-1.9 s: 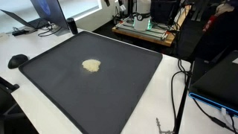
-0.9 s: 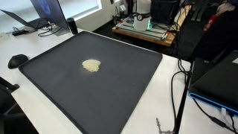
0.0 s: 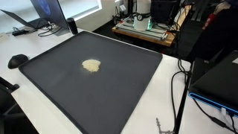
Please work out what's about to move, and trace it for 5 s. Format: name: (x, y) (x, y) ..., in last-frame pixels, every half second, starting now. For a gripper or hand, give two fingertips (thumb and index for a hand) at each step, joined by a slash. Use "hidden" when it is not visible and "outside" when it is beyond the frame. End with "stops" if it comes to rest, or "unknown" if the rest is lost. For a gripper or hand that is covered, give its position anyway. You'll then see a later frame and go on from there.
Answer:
wooden stick with black block handle: hidden (201, 31) (158, 10) (151, 1) (144, 1) (142, 1) (129, 1) (115, 2) (113, 4) (114, 6) (114, 7)
human hand with wristwatch: outside (206, 29)/(201, 34) (161, 10)/(157, 13) (156, 0)/(152, 1) (155, 0)/(152, 1) (160, 8)/(157, 11) outside outside outside outside outside

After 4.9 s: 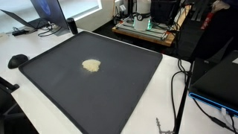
wooden stick with black block handle: (114, 6) (114, 12) (110, 35) (103, 52) (95, 61) hidden hidden hidden hidden hidden (84, 65)
human hand with wristwatch: outside outside (222, 13)/(221, 21) (217, 16)/(215, 24) (210, 20)/(208, 28) outside outside outside outside outside outside
gripper: outside (112, 5)/(115, 5) (109, 32)/(111, 33) (102, 51)/(104, 53) (95, 60)/(96, 62) (95, 63)/(96, 64) (96, 64)/(98, 66) (98, 67)/(99, 69) (95, 69)/(96, 71) (86, 69)/(88, 71) (79, 63)/(81, 65)

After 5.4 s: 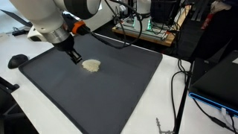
wooden stick with black block handle: (79, 61) (79, 60) (80, 58) (79, 57) (77, 56) (74, 56) (75, 57) (77, 57) (80, 51) (84, 48) (86, 44)
gripper: (76, 60)/(78, 61) (77, 58)/(78, 59) (78, 56)/(79, 57) (78, 55)/(79, 56) (75, 54)/(76, 55) (73, 53)/(73, 53) (75, 56)/(75, 56) (77, 54)/(77, 54) (81, 49)/(80, 48) (84, 46)/(84, 46) (86, 41)/(86, 41)

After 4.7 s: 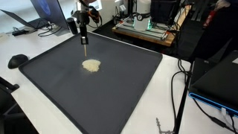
wooden stick with black block handle: (85, 47) (87, 42) (91, 42) (89, 45) (88, 45) (94, 46) (100, 50) (97, 52) (91, 55) (90, 60) (90, 62)
gripper: (85, 44)/(85, 44) (87, 39)/(87, 39) (90, 39)/(91, 39) (91, 44)/(92, 44) (84, 42)/(85, 43) (94, 43)/(96, 44) (103, 46)/(105, 47) (95, 48)/(97, 49) (88, 52)/(90, 53) (89, 58)/(90, 59) (89, 59)/(91, 60)

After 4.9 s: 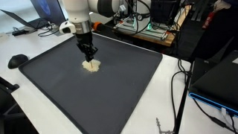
wooden stick with black block handle: (90, 61) (91, 62) (90, 63) (90, 63) (90, 63) (89, 62) (91, 61) (93, 60) (94, 59) (98, 62) hidden
gripper: (89, 59)/(90, 60) (89, 60)/(91, 61) (89, 60)/(90, 61) (88, 60)/(90, 61) (88, 60)/(90, 61) (88, 59)/(89, 60) (86, 57)/(87, 58) (88, 58)/(90, 59) (95, 56)/(97, 57) (98, 59)/(100, 61) (97, 65)/(98, 67)

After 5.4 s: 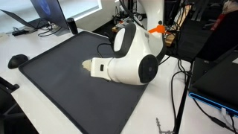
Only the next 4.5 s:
wooden stick with black block handle: hidden (93, 63) hidden (85, 68) (80, 62) (79, 59) (81, 59) (80, 58) (78, 58) (78, 59)
gripper: (94, 69)/(95, 71) (92, 69)/(93, 71) (89, 67)/(90, 69) (80, 62)/(81, 64) (76, 58)/(77, 60) (77, 57)/(78, 58) (79, 57)/(80, 58) (78, 56)/(79, 57) (77, 56)/(77, 56) (76, 58)/(77, 57)

